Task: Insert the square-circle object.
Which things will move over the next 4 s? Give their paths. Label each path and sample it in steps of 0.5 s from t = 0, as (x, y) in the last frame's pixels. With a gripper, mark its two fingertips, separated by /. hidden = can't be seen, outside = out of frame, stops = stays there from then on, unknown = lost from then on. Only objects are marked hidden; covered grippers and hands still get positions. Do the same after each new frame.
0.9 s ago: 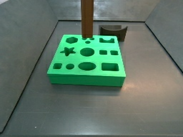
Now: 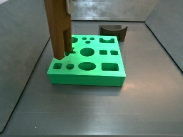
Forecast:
brown two-pronged square-circle peg: (60, 27) (58, 30) (58, 31) (60, 33) (58, 40) (56, 43) (57, 43) (58, 51) (58, 57)
robot gripper: (70, 14)/(62, 12) (69, 22)/(63, 19) (67, 25)/(65, 22) (66, 28)/(67, 24) (61, 34)/(63, 30) (59, 36)/(61, 32) (62, 37)/(63, 32) (63, 47)/(64, 43) (63, 54)/(64, 49)

